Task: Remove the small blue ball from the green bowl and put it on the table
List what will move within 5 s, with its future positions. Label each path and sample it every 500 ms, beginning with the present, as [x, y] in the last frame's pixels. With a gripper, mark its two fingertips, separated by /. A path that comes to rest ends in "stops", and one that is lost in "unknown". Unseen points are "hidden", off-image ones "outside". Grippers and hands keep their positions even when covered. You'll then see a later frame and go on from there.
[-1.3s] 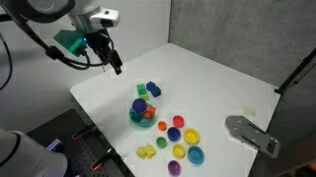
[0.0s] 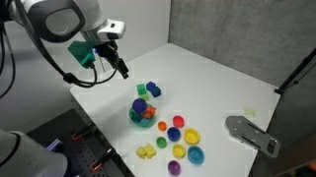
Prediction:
small blue ball: [140, 105] [140, 105] [140, 105] [140, 105] [140, 106] [140, 106] [140, 105] [142, 96] [164, 94] [204, 98] [217, 86]
gripper: [126, 78]/[116, 69] [125, 92]/[118, 82] [128, 99]/[121, 89] [133, 98]/[126, 88] [138, 104]/[132, 94] [139, 107]/[132, 98] [140, 107]/[135, 101] [142, 97]/[137, 91] [162, 90]/[155, 82] [161, 91]/[154, 81] [145, 80]/[139, 71]

